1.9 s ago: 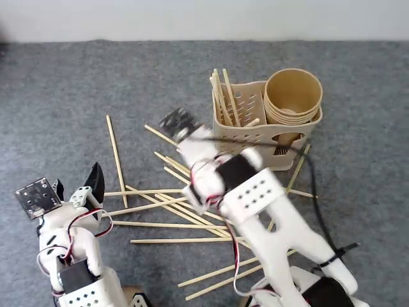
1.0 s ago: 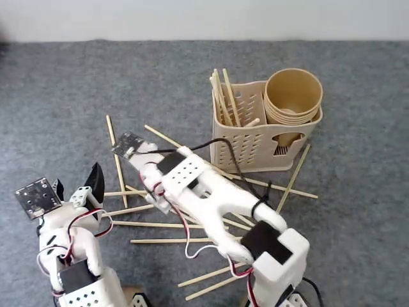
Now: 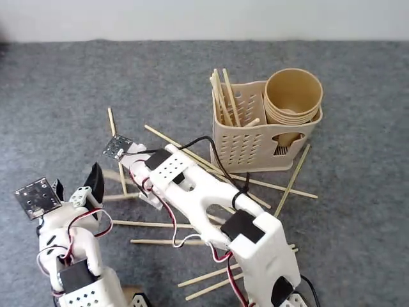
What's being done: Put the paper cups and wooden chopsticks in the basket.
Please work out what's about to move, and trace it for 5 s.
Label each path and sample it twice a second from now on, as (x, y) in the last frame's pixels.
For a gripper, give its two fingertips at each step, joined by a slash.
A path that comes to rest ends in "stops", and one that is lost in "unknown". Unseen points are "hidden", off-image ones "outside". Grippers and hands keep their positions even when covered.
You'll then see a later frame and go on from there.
wooden chopstick: (153, 191) (187, 199) (199, 181) (204, 160) (229, 155) (237, 157) (240, 167) (242, 171) stops
wooden chopstick: (180, 209) (196, 211) (199, 188) (195, 162) (222, 144) (235, 101) (244, 72) (248, 108) hidden hidden hidden
wooden chopstick: (210, 223) hidden (219, 227) (219, 227) (222, 230) stops
wooden chopstick: (204, 220) (207, 220) (214, 209) (214, 201) (187, 224) stops
wooden chopstick: (169, 225) (168, 237) stops
right gripper: (157, 200)/(164, 192) (170, 198)/(174, 193) (178, 174)/(183, 169) (180, 153)/(187, 149) (194, 116)/(205, 110) (217, 60)/(229, 56) (236, 19)/(247, 17) (245, 16)/(264, 11) (250, 92)/(271, 87) (243, 122)/(261, 119) (239, 133)/(252, 131)

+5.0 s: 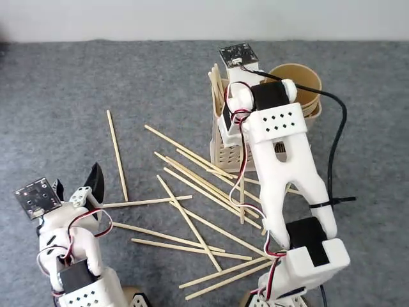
wooden chopstick: (242, 171) (246, 170) (240, 171) (240, 171) (240, 171) (240, 171) (242, 155) (245, 118) (248, 82) (249, 90) (250, 110)
right gripper: (239, 133)/(252, 131) (246, 125)/(258, 122) (246, 133)/(261, 129) (247, 180)/(263, 175) (234, 166)/(253, 158) (234, 152)/(247, 148) (238, 135)/(245, 133) (241, 101)/(249, 99) (244, 66)/(254, 65) (222, 94)/(235, 89) (195, 137)/(209, 129)

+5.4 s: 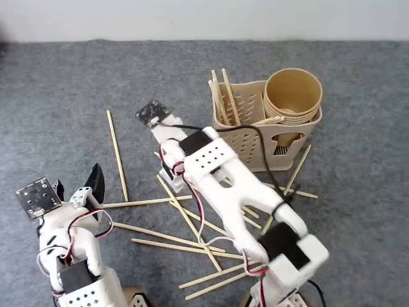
wooden chopstick: (199, 183) (199, 183) (199, 185) (197, 181) (195, 177) (225, 109) (262, 72) (250, 91) hidden (243, 133) (243, 133)
wooden chopstick: (212, 187) (212, 187) (212, 193) (213, 196) stops
wooden chopstick: (212, 198) (212, 198) (206, 198) (201, 197) (196, 197) stops
right gripper: (173, 171)/(189, 160) (168, 177)/(183, 164) (178, 172)/(184, 166) (172, 159)/(178, 154) (167, 146)/(173, 142) (203, 65)/(216, 60) (259, 28)/(272, 26) (247, 60)/(257, 58) (217, 100)/(243, 89) (169, 178)/(188, 162) (162, 194)/(177, 178)

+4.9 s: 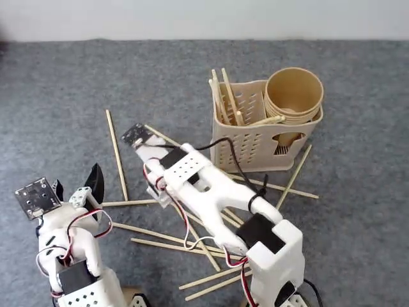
wooden chopstick: (219, 234) (217, 239) (215, 242) stops
wooden chopstick: (189, 224) (192, 220) (198, 208) (215, 170) (232, 131) (247, 109) (257, 92) (248, 102) (245, 121) (244, 125) (244, 125)
wooden chopstick: (196, 197) (190, 201) (188, 195) (206, 155) (224, 115) (244, 94) (257, 77) (249, 84) (247, 115) (246, 122) (246, 122)
right gripper: (162, 194)/(178, 177) (163, 192)/(174, 181) (169, 183)/(176, 177) (191, 146)/(202, 141) (213, 109)/(227, 104) (239, 83)/(254, 80) (256, 62)/(271, 61) (242, 68)/(256, 64) (224, 101)/(264, 89) (198, 157)/(230, 141) (183, 170)/(207, 153)

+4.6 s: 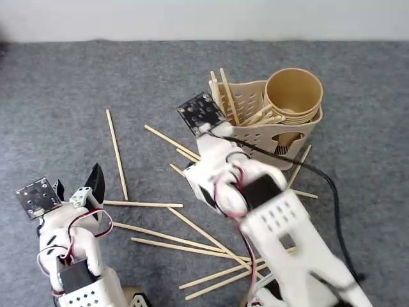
wooden chopstick: (189, 152) (189, 152) (189, 152) (181, 154) (162, 158) (143, 162) (163, 137) (222, 83) (257, 50) (259, 67) (254, 94)
wooden chopstick: (224, 178) (224, 178) (224, 178) (218, 181) (203, 186) (188, 192) (206, 178) (237, 137) (254, 95) (253, 97) (246, 111)
right gripper: (193, 169)/(222, 152) (180, 171)/(204, 153) (174, 169)/(193, 152) (172, 165)/(187, 151) (160, 167)/(171, 157) (148, 169)/(155, 162) (171, 153)/(181, 146) (219, 96)/(231, 91) (249, 50)/(263, 50) (237, 81)/(254, 77) (217, 130)/(237, 120)

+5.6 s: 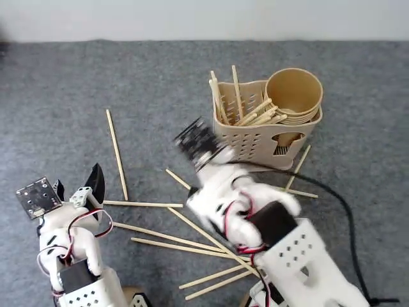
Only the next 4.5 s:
wooden chopstick: (215, 242) (215, 242) (215, 242) (217, 240) (220, 235) stops
wooden chopstick: (168, 237) (168, 237) (168, 237) (172, 229) (177, 216) (193, 185) (223, 130) (253, 74) (260, 68) (253, 91)
wooden chopstick: (191, 249) (191, 249) (191, 249) (194, 242) (200, 229) (212, 201) (232, 148) (253, 95) (257, 90) (251, 112)
right gripper: (192, 189)/(215, 172) (178, 229)/(196, 209) (172, 246)/(186, 226) (173, 240)/(184, 224) (178, 223)/(185, 213) (192, 187)/(198, 182) (220, 125)/(229, 122) (247, 62)/(259, 62) (252, 53)/(271, 51) (243, 74)/(270, 68)

